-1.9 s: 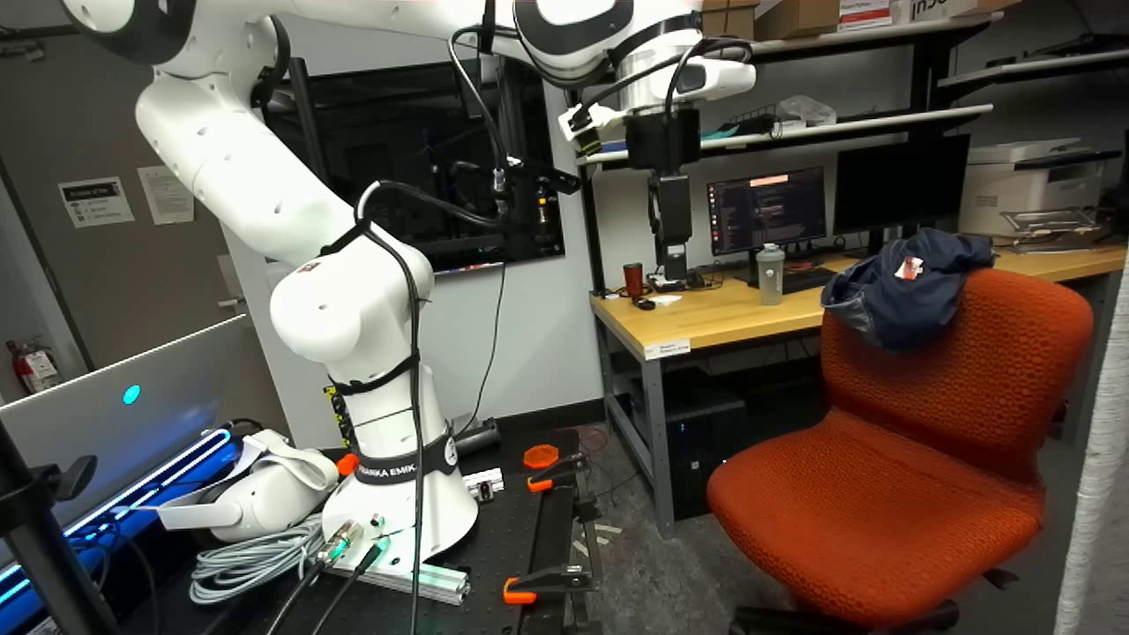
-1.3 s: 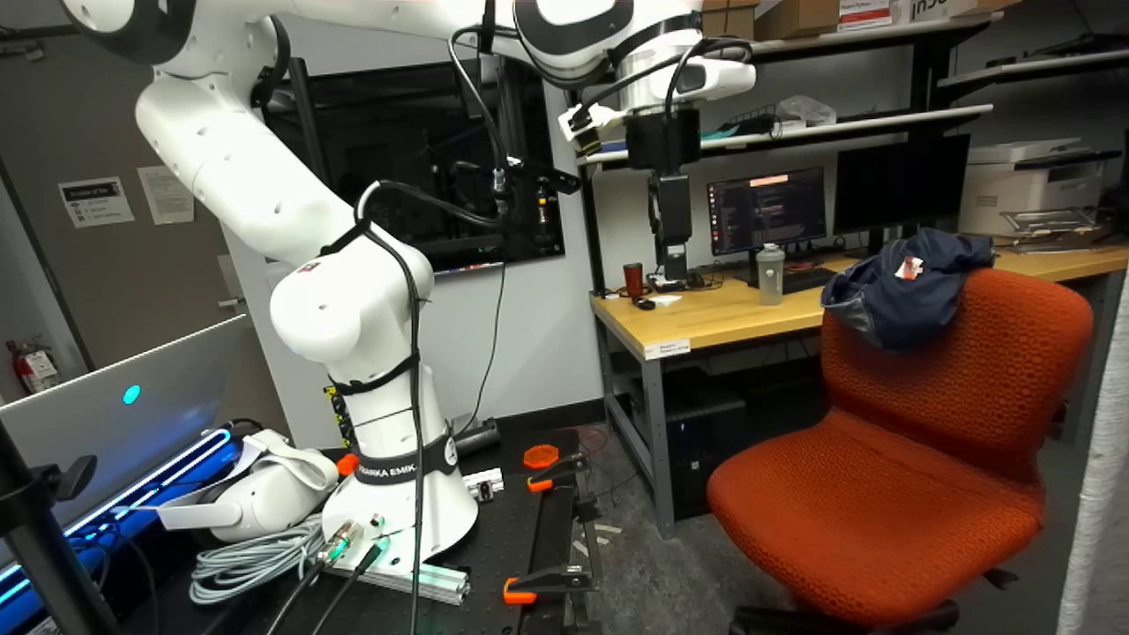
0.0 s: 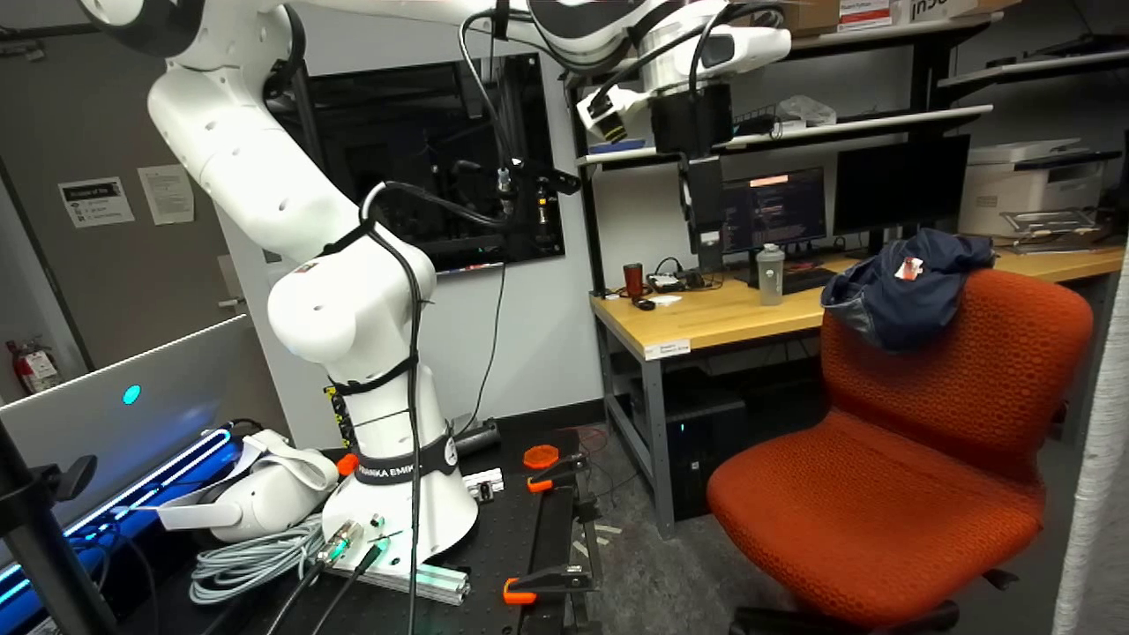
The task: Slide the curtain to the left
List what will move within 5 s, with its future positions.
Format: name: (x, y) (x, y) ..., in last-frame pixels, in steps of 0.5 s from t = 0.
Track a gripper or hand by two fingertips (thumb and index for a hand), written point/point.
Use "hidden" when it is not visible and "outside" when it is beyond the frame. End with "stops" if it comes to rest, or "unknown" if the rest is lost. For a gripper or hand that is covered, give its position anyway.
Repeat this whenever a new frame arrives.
gray curtain: (1104, 503) (1104, 503) (1104, 503) (1104, 503) (1104, 503) (1104, 503) (1104, 503) (1104, 503) (1104, 503) (1114, 552) (1118, 568)
gripper: (711, 267)/(701, 253) (790, 248)/(784, 229) (844, 214)/(835, 196) (869, 213)/(855, 203) (1024, 123)/(976, 138) outside outside outside outside outside outside

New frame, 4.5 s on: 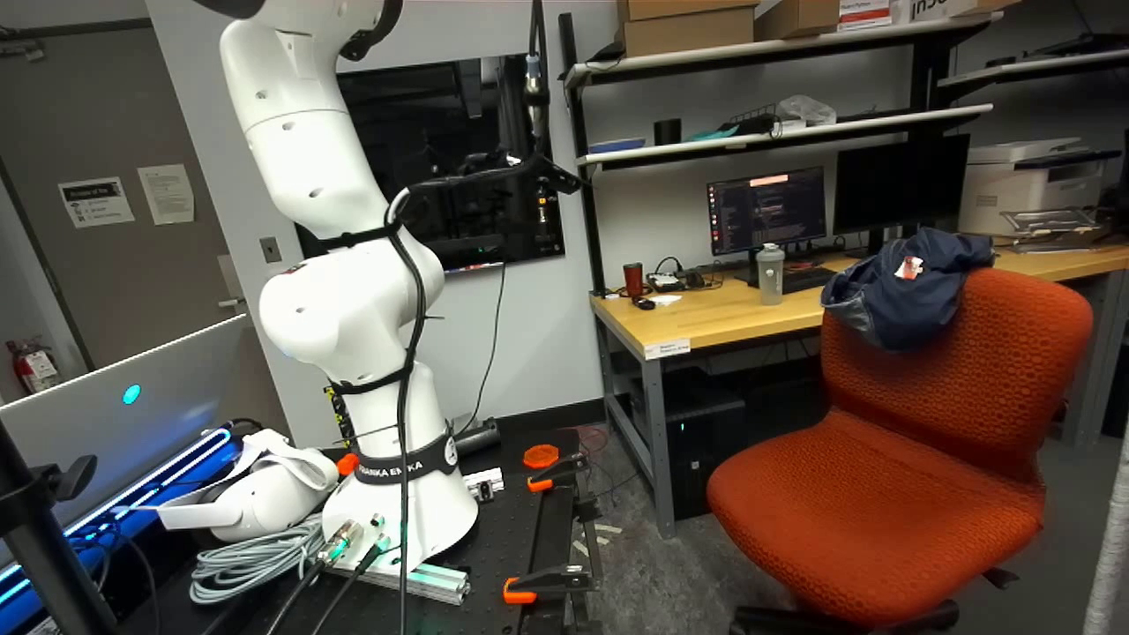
gray curtain: (1115, 556) (1118, 569) (1120, 577) (1068, 466) (1008, 337) (969, 315) (932, 310) (914, 307) (901, 306) (888, 308) (877, 311)
human hand on the right: outside outside outside outside (3, 169)/(25, 153) (108, 198)/(132, 192) (229, 231)/(256, 237) (271, 249)/(296, 255) (286, 261)/(306, 262) (268, 273)/(287, 273) (261, 268)/(281, 266)
gripper: outside outside outside outside outside outside outside (689, 13)/(688, 13) (657, 34)/(656, 35) (638, 35)/(637, 36) (620, 51)/(620, 51)

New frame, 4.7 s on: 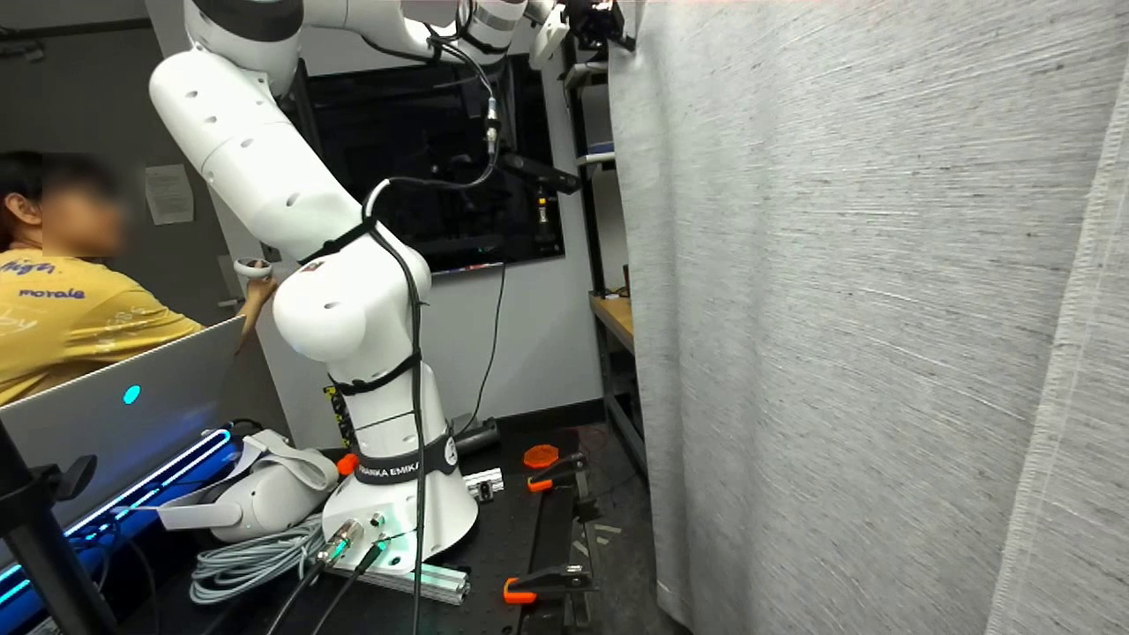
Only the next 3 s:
human hand on the right: (256, 277)/(275, 277) (264, 264)/(284, 260) (257, 255)/(280, 249) (240, 250)/(266, 242) outside outside outside

